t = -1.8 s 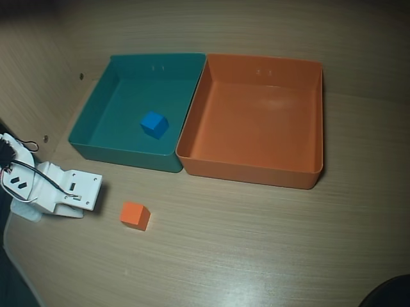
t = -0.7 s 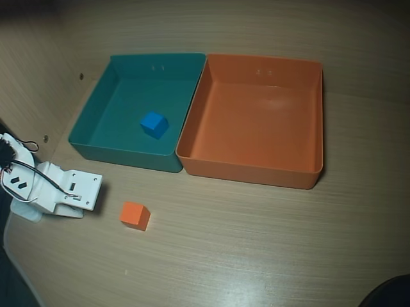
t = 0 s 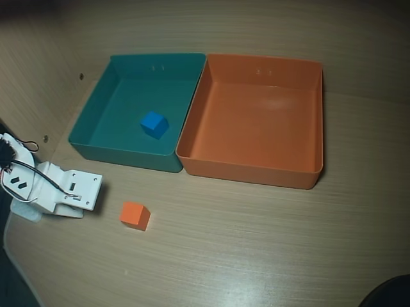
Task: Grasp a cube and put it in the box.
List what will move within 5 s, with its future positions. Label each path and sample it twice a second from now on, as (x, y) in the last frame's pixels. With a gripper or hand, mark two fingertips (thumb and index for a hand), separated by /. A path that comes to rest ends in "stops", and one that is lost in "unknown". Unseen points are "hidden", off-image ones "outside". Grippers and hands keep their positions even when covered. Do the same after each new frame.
gripper: (83, 219)/(83, 219) (83, 219)/(83, 219) (83, 219)/(83, 219) (82, 218)/(82, 218) (74, 207)/(74, 207) (88, 193)/(88, 193) (94, 204)/(94, 204) (118, 214)/(118, 214) (120, 227)/(120, 227) (121, 227)/(121, 226) (118, 225)/(128, 171)

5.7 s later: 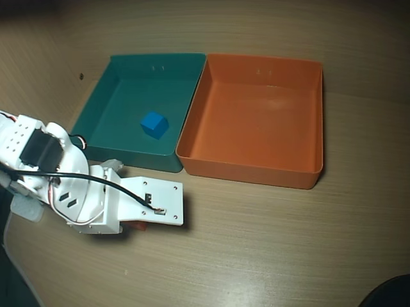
orange cube: (135, 216) hidden hidden hidden hidden hidden hidden hidden hidden (159, 155) (183, 140)
gripper: (121, 229)/(130, 174) (123, 233)/(131, 179) (124, 233)/(131, 179) (132, 237)/(139, 184) (134, 235)/(140, 183) (139, 238)/(141, 215) (140, 236)/(141, 218) (141, 234)/(143, 214) (140, 211)/(142, 190) (167, 183)/(167, 164) (197, 132)/(196, 112)

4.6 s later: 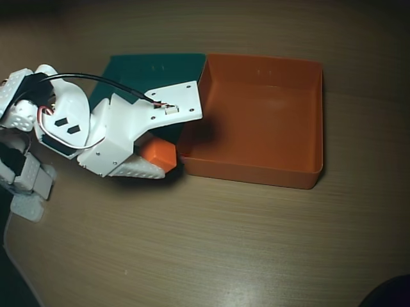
orange cube: (159, 155) (188, 136) (218, 117) (231, 113) (231, 113) (238, 126) stops
gripper: (169, 175)/(170, 155) (207, 126)/(205, 107) (232, 119)/(226, 104) (237, 124)/(232, 109) (237, 124)/(231, 108) (234, 122)/(220, 85) (236, 124)/(224, 91) (237, 124)/(237, 124) (235, 125)/(235, 125) (185, 133)/(185, 133) (112, 206)/(112, 206)

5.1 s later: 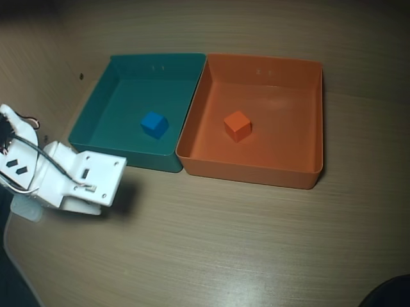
orange cube: (238, 126) (238, 126) (238, 126) (238, 126) hidden hidden hidden hidden (146, 221) stops
human hand: outside outside outside outside outside (209, 121)/(231, 103) (144, 145)/(162, 128) (132, 213)/(153, 199) outside outside outside
gripper: (101, 213)/(101, 213) (89, 227)/(89, 227) (86, 221)/(86, 221) (81, 220)/(81, 220) stops

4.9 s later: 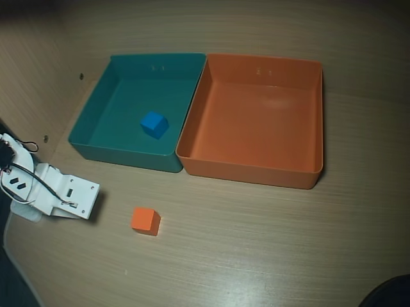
gripper: (81, 220)/(81, 220) (77, 216)/(77, 216) (73, 205)/(73, 205) (113, 198)/(113, 198) (137, 211)/(137, 211) (147, 223)/(147, 223) (147, 223)/(147, 223) (142, 228)/(142, 228) (141, 231)/(141, 230) (139, 230)/(159, 179) (140, 231)/(159, 181)

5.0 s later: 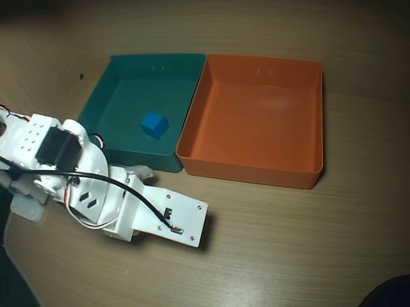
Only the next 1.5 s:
gripper: (140, 231)/(159, 181) (153, 239)/(171, 191) (147, 237)/(165, 189) (148, 239)/(156, 220)

